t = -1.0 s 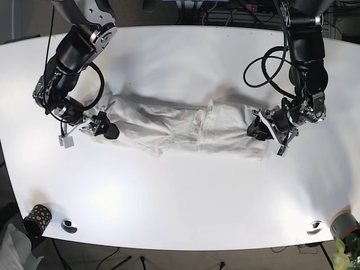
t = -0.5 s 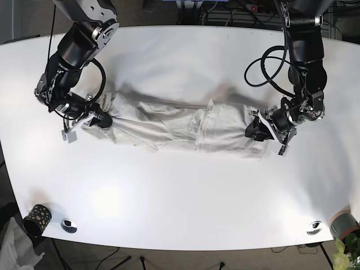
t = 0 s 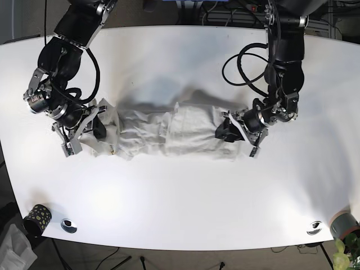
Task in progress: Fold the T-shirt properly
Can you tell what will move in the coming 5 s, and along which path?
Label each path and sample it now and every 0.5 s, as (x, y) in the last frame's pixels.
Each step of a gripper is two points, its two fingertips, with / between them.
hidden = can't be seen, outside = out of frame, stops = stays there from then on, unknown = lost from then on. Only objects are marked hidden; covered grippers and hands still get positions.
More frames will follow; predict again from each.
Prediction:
white T-shirt: (163, 132) (164, 130) (164, 128) (163, 128) (159, 128) (156, 128) (153, 129) (149, 130) stops
robot's left gripper: (229, 137)/(222, 134) (190, 127)/(183, 124) (186, 125)/(179, 121) (186, 125)/(179, 121) (195, 129)/(187, 123) (229, 123)/(221, 118) (211, 129)/(203, 124) (204, 127)/(197, 123) (201, 126)/(193, 121) (203, 128)/(196, 123) (199, 125)/(194, 122)
robot's right gripper: (100, 135)/(97, 136) (120, 149)/(117, 150) (154, 145)/(151, 147) (168, 137)/(146, 151) (170, 133)/(146, 152) (169, 126)/(145, 147) (178, 118)/(158, 137) (168, 127)/(166, 129) (183, 125)/(181, 127) (178, 125)/(161, 141) (177, 122)/(165, 131)

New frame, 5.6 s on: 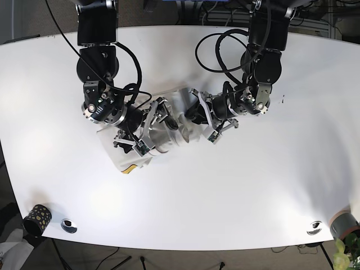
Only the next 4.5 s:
white T-shirt: (149, 129) (147, 129) (146, 130) (145, 130) (144, 130) (143, 130) (140, 131) (139, 130) (140, 129) (144, 128)
robot's left gripper: (195, 123)/(190, 119) (197, 123)/(192, 119) (200, 123)/(196, 120) (195, 123)/(190, 119) (188, 125)/(183, 122) (188, 126)/(184, 123) (209, 130)/(205, 126) (210, 153)/(205, 149) (166, 161)/(161, 157) (194, 143)/(190, 140)
robot's right gripper: (173, 130)/(151, 146) (176, 128)/(156, 148) (172, 123)/(162, 134) (167, 128)/(167, 128) (173, 124)/(173, 125) (183, 117)/(182, 118) (188, 117)/(176, 131) (158, 151)/(142, 161) (143, 153)/(140, 154) (145, 147)/(142, 148)

